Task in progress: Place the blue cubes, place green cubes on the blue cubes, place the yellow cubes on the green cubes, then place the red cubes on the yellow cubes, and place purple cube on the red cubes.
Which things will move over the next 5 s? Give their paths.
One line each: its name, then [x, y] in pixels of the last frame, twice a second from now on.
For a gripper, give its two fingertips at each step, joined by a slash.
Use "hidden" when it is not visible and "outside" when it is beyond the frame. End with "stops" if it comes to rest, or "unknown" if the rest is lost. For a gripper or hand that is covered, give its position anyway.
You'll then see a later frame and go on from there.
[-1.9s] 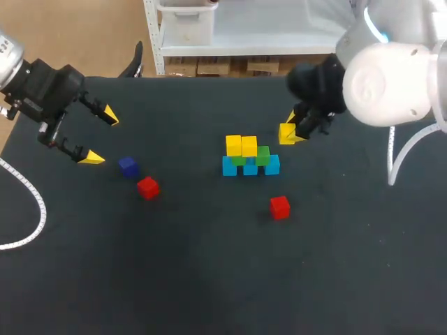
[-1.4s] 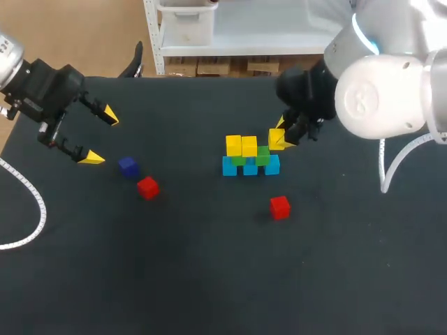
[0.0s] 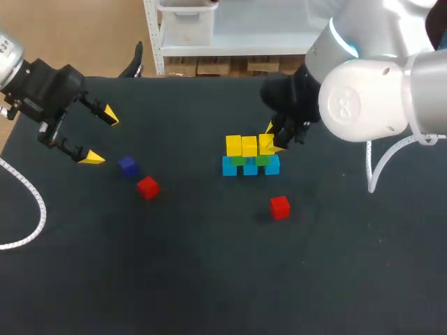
robot's right gripper: [271, 148]/[270, 137] [271, 149]/[270, 138] [270, 150]/[269, 139] [269, 150]/[268, 139] [269, 153]/[268, 136] [278, 154]/[276, 122] [284, 146]/[284, 138] [281, 148]/[281, 148] [279, 149]/[279, 149] stops

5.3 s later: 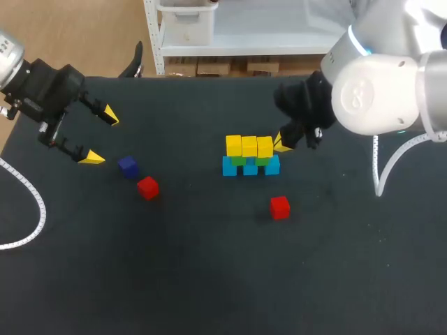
red cube: [280, 208] [280, 208] [280, 208] [280, 208] [280, 208] [280, 208] [281, 201] [284, 188] [286, 176] [285, 137] [270, 126]
robot's right gripper: [277, 148]/[277, 148] [285, 142]/[285, 142] [320, 147]/[319, 132] [341, 181]/[329, 147] [325, 215]/[311, 178] [298, 224]/[285, 187] [291, 219]/[278, 185] [286, 209]/[281, 198] [290, 188]/[286, 177] [294, 136]/[293, 123] [272, 128]/[271, 115]

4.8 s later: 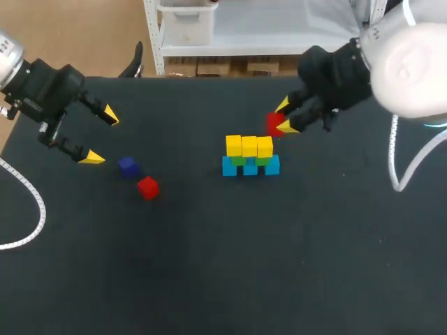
red cube: [276, 124] [262, 128] [260, 133] [260, 135] stops
robot's right gripper: [281, 127]/[280, 114] [267, 130]/[266, 118] [265, 135]/[265, 124] [265, 138]/[265, 126] stops

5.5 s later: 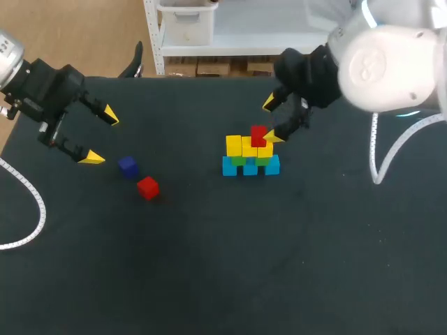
red cube: [148, 188] [148, 188] [148, 188] [148, 188] [148, 188] [148, 188] [148, 188] [148, 188] [148, 188] [149, 186] [156, 150]
robot's left gripper: [115, 123]/[102, 159] [115, 123]/[102, 159] [115, 123]/[102, 159] [115, 123]/[102, 159] [119, 127]/[102, 164] [155, 150]/[136, 183] [158, 160]/[131, 189] [159, 169]/[129, 195] [160, 175]/[136, 192] [152, 178]/[142, 187] [157, 141]/[152, 152]
robot's right gripper: [269, 138]/[269, 110] [335, 139]/[327, 107] [385, 146]/[378, 114] [402, 151]/[389, 117] stops

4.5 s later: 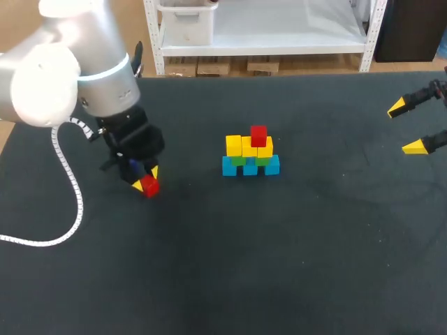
red cube: [149, 186] [156, 150] [179, 134] [200, 127] [217, 129] [230, 129] [238, 131] [241, 133] stops
robot's left gripper: [152, 178]/[142, 187] [157, 141]/[152, 152] [175, 121]/[174, 132] [200, 118]/[199, 129] [215, 122]/[214, 132] [227, 122]/[226, 133] [235, 124]/[235, 134] [238, 127]/[238, 137] stops

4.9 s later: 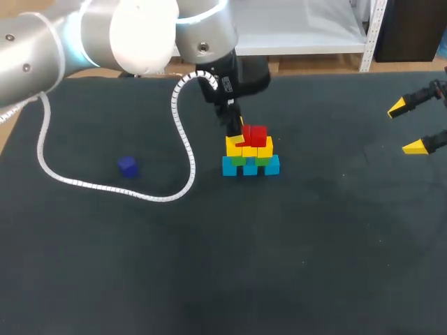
robot's left gripper: [239, 129]/[239, 139] [238, 129]/[238, 139] [239, 129]/[239, 139] [239, 127]/[239, 141] [239, 127]/[239, 139] [240, 122]/[240, 140] [197, 113]/[192, 144] [149, 132]/[125, 163] [140, 147]/[104, 169] [141, 150]/[107, 171] [138, 155]/[106, 175]

